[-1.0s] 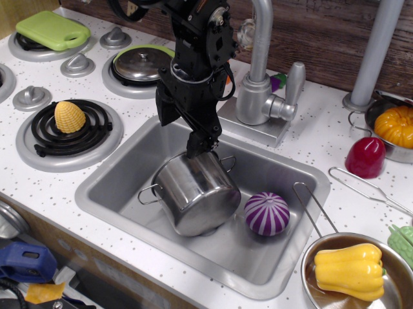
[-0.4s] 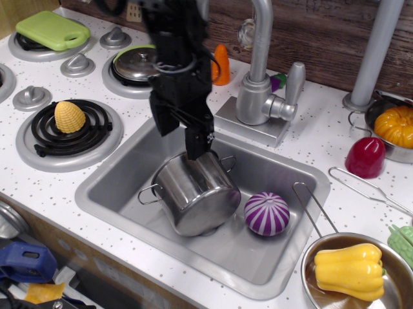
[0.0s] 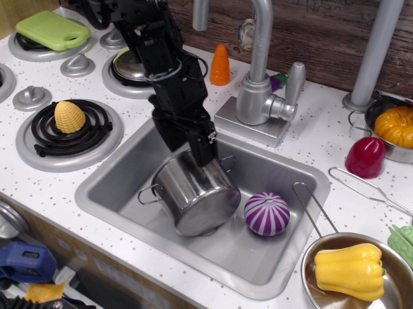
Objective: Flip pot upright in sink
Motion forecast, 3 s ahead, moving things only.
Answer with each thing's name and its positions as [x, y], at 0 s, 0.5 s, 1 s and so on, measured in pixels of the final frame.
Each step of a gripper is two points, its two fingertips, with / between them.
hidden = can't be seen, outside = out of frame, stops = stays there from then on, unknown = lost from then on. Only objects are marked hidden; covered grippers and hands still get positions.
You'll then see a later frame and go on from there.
steel pot: [196, 192] [196, 192] [195, 192] [191, 192] [177, 180] [178, 182] [179, 191]
black robot gripper: [174, 149]/[203, 165] [180, 164]/[208, 169] [190, 169]/[217, 170] [203, 174]/[214, 173] [202, 179]/[210, 180] [201, 180]/[218, 188] [192, 174]/[222, 192]

